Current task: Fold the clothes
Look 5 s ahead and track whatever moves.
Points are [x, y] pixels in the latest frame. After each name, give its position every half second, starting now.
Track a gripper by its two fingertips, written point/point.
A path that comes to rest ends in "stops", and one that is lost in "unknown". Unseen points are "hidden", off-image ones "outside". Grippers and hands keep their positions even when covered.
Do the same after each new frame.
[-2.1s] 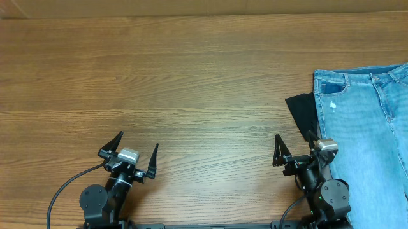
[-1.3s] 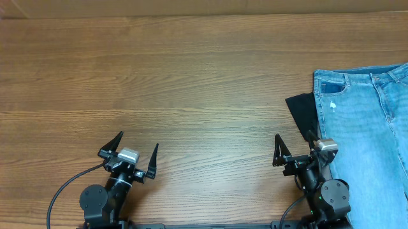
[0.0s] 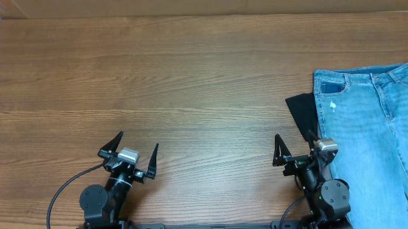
light blue jeans: [367, 145] [367, 145] [367, 145] [367, 145] [367, 145] [367, 145] [368, 145] [374, 143] [367, 128] [328, 129] [282, 134]
robot's left gripper: [123, 133]/[156, 144] [123, 132]/[156, 144] [126, 126]/[161, 144] [120, 89]/[154, 105] [125, 84]/[154, 87] [126, 90]/[155, 92] [126, 91]/[155, 92] [126, 91]/[155, 92] [127, 92]/[155, 94] [65, 67]/[102, 64] [85, 61]/[122, 62]
robot's right gripper: [277, 136]/[307, 132] [277, 136]/[307, 132] [278, 134]/[305, 128] [277, 94]/[311, 99] [295, 68]/[322, 81] [307, 93]/[325, 102] [321, 103]/[325, 105] [340, 92]/[340, 93] [348, 39]/[348, 39] [152, 96]/[178, 79] [203, 57]/[240, 50]

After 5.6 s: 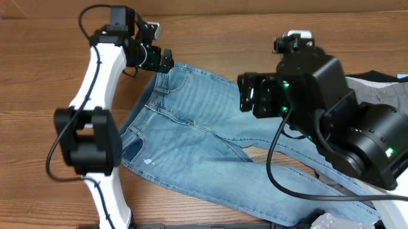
light blue jeans: [226, 141] [209, 136] [192, 131] [150, 128] [148, 128] [148, 128] [148, 128] [148, 128] [148, 128] [149, 127] [152, 122]
robot's left gripper: [147, 60]/[173, 64] [156, 70]/[169, 72] [110, 70]/[110, 70] [22, 72]/[36, 64] [10, 57]/[29, 47] [28, 70]/[47, 60] [43, 67]/[65, 59] [42, 69]/[65, 60] [42, 70]/[66, 61] [42, 71]/[67, 62] [39, 72]/[69, 61]
robot's right gripper: [240, 81]/[277, 80] [243, 90]/[280, 92] [243, 91]/[279, 92] [242, 89]/[281, 92] [285, 75]/[315, 88] [294, 88]/[316, 96] [286, 87]/[300, 93] [292, 85]/[292, 85] [289, 69]/[302, 73] [281, 91]/[287, 92] [286, 57]/[287, 58]

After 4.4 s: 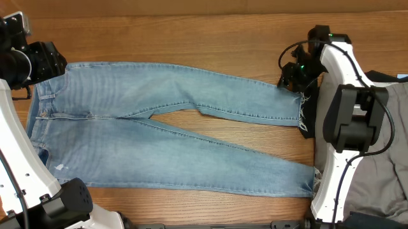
robot's left gripper: [42, 71]/[67, 62] [40, 71]/[68, 61] [21, 87]/[54, 72] outside/[10, 129] [34, 175]/[37, 165] [32, 174]/[36, 160] [30, 171]/[34, 156] [33, 158]/[36, 146] [21, 140]/[24, 133] [101, 95]/[106, 94] [115, 88]/[116, 88]
robot's right gripper: [279, 88]/[291, 91] [283, 75]/[283, 75] [288, 34]/[309, 40] [291, 23]/[316, 29] [253, 34]/[286, 37] [251, 52]/[287, 61] [280, 112]/[302, 126] [270, 122]/[291, 133] [268, 119]/[288, 129] stops

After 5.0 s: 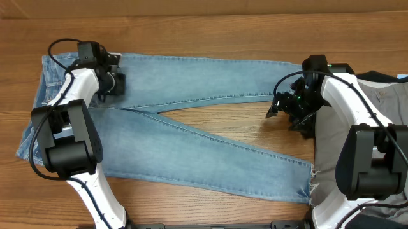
light blue jeans: [150, 121] [112, 127] [105, 129] [105, 129] [105, 129] [105, 129] [111, 127] [127, 120] [138, 120] stops
robot's left gripper: [118, 88]/[119, 88] [51, 112]/[55, 109] [67, 106]/[74, 101] [34, 82]/[49, 75] [25, 110]/[39, 100] [17, 119]/[32, 106] [15, 120]/[32, 106] [15, 128]/[35, 110] [21, 188]/[31, 165] [40, 220]/[41, 203] [43, 225]/[44, 211]
robot's right gripper: [267, 117]/[288, 128] [266, 118]/[289, 130] [259, 136]/[281, 144] [252, 166]/[269, 171] [256, 164]/[261, 167] [257, 156]/[268, 162] [255, 160]/[258, 161] [285, 130]/[285, 130] [305, 108]/[305, 109] stops

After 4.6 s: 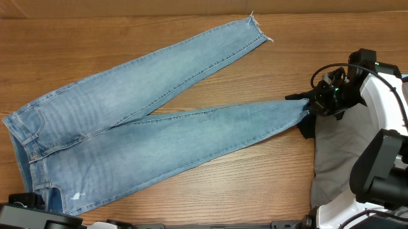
light blue jeans: [139, 120] [140, 119] [141, 119] [142, 118] [153, 107] [163, 94] [160, 91] [157, 88] stops
robot's left gripper: [42, 221]/[43, 205] [41, 227]/[42, 212] [43, 217]/[43, 217] [40, 213]/[40, 212] [7, 191]/[7, 190] outside [7, 111]/[7, 110] [6, 122]/[7, 122] [3, 123]/[3, 123] stops
robot's right gripper: [305, 108]/[305, 108] [305, 109]/[305, 109] [305, 109]/[305, 109] [316, 98]/[316, 98] [338, 80]/[338, 80] [326, 44]/[326, 44] [293, 29]/[293, 29] [290, 41]/[290, 42] [298, 35]/[298, 35] [295, 37]/[295, 37] [310, 33]/[310, 33]

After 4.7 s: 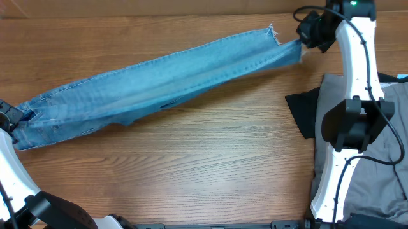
robot's left gripper: [2, 125]/[2, 124] [1, 125]/[1, 125] [3, 126]/[4, 125] [3, 126]/[5, 123] [3, 127]/[6, 123] [3, 126]/[7, 122] [5, 131]/[7, 129] [10, 133]/[11, 132] [17, 132]/[18, 131] [13, 129]/[26, 114] [17, 119]/[18, 118]
robot's right gripper: [302, 40]/[303, 40] [310, 30]/[310, 30] [292, 35]/[292, 35] [271, 17]/[288, 36] [281, 49]/[297, 61] [286, 71]/[287, 72] [299, 67]/[299, 67] [302, 24]/[302, 24] [288, 31]/[288, 31] [264, 13]/[279, 33] [275, 37]/[293, 56]

